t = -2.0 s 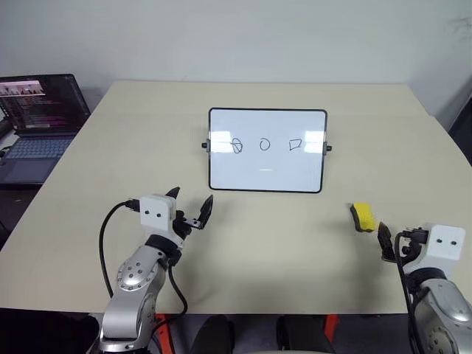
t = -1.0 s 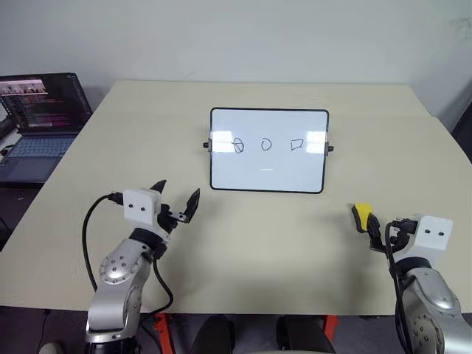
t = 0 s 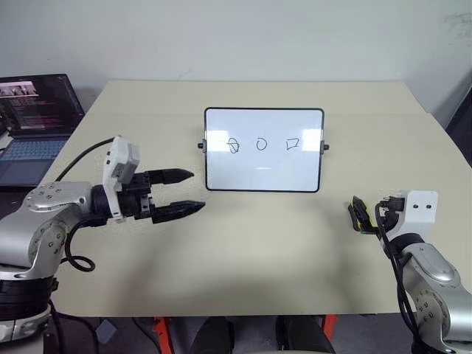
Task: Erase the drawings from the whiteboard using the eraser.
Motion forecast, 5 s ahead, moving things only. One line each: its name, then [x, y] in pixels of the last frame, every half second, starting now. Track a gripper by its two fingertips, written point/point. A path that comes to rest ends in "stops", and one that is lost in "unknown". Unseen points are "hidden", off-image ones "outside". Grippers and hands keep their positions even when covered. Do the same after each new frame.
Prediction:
left gripper: [194, 175]/[205, 204] [188, 169]/[195, 198] [187, 170]/[192, 201] [184, 162]/[190, 193] [182, 153]/[190, 185] stops
right gripper: [354, 196]/[395, 198] [353, 195]/[395, 197] [353, 195]/[395, 197] [353, 196]/[394, 198] [353, 197]/[394, 199] [351, 199]/[388, 193] [348, 201]/[381, 187] [344, 205]/[376, 192] [340, 209]/[371, 198] [344, 207]/[375, 200] [346, 207]/[372, 202]

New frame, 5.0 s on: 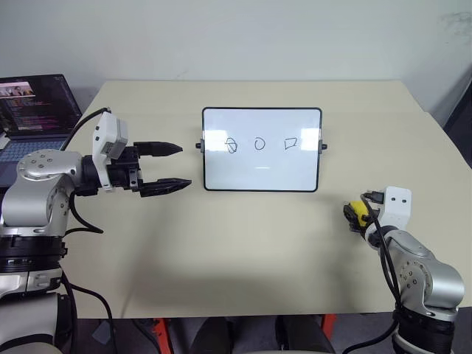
yellow and black eraser: [361, 217] [361, 215] [346, 165] [316, 135] [306, 124] [297, 135] [287, 156] [286, 116] [282, 119] [279, 139] [280, 169]
right gripper: [346, 207]/[372, 202] [350, 208]/[369, 205] [336, 160]/[354, 156] [306, 132]/[324, 127] [296, 122]/[313, 117] [287, 135]/[304, 129] [277, 156]/[294, 149] [275, 115]/[294, 107] [272, 119]/[289, 113] [270, 141]/[285, 133] [271, 170]/[286, 161]

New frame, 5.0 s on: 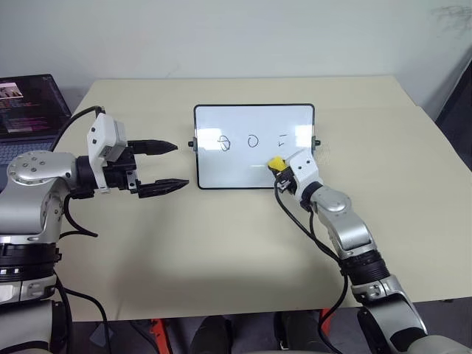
yellow and black eraser: [280, 169] [289, 136] [290, 131] [285, 146] [285, 156] [296, 119] [284, 137] [277, 164] [291, 148] [286, 131] [274, 124]
right gripper: [271, 170]/[286, 161] [280, 136]/[296, 129] [281, 131]/[297, 124] [276, 145]/[292, 139] [276, 155]/[293, 148] [285, 118]/[303, 111] [275, 137]/[291, 131] [268, 165]/[285, 157] [282, 148]/[299, 140] [275, 131]/[293, 123] [264, 124]/[282, 117]

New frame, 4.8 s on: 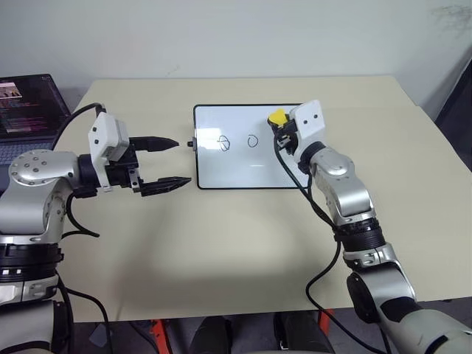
yellow and black eraser: [280, 122] [266, 126] [259, 124] [257, 122] [255, 125] [252, 130] [252, 143] [263, 152] [265, 146] [253, 136] [253, 153]
left gripper: [179, 144]/[192, 178] [171, 144]/[184, 178] [167, 143]/[182, 178] [167, 142]/[182, 176] [167, 142]/[182, 176] [168, 141]/[182, 175] [169, 140]/[183, 174] [170, 138]/[184, 173] [171, 138]/[186, 173] [171, 140]/[185, 174] [168, 141]/[183, 176]
right gripper: [269, 122]/[288, 115] [255, 127]/[272, 119] [250, 126]/[266, 117] [248, 124]/[264, 115] [245, 127]/[261, 118] [243, 132]/[259, 123] [243, 145]/[258, 136] [254, 153]/[270, 145] [256, 147]/[272, 139] [244, 139]/[259, 129] [244, 156]/[259, 146]

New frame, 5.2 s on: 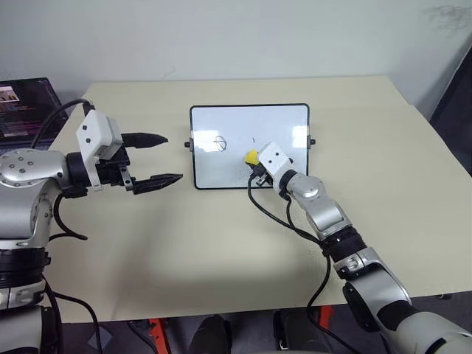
yellow and black eraser: [255, 161] [268, 137] [254, 133] [263, 143] [271, 154] [268, 145] [266, 143] [263, 140] [244, 138] [226, 133] [213, 142]
left gripper: [168, 140]/[183, 176] [173, 137]/[187, 172] stops
right gripper: [247, 164]/[262, 154] [259, 139]/[274, 130] [246, 136]/[260, 125] [254, 146]/[269, 136] [263, 156]/[278, 147] [258, 145]/[276, 137] [255, 144]/[273, 135] [252, 142]/[269, 133] [234, 140]/[250, 130] [217, 136]/[232, 126] [206, 146]/[220, 135]

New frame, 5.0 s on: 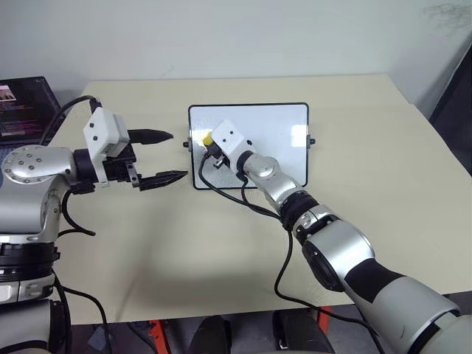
yellow and black eraser: [213, 142] [218, 147] [223, 139] [227, 132] [214, 132] [213, 149] [218, 153] [234, 145] [239, 143] [234, 133] [224, 119]
left gripper: [173, 136]/[188, 172] [170, 139]/[186, 174] [165, 139]/[182, 173] [160, 139]/[178, 173] [160, 137]/[178, 172] [158, 138]/[177, 172] [162, 135]/[180, 170] [164, 132]/[182, 167] stops
right gripper: [206, 146]/[220, 135] [211, 150]/[225, 139] [214, 142]/[229, 132] [218, 134]/[234, 124] [205, 135]/[220, 124] [206, 153]/[219, 141] [210, 158]/[224, 146] [226, 150]/[240, 138] [232, 147]/[246, 136] [226, 136]/[241, 126] [215, 121]/[231, 111]

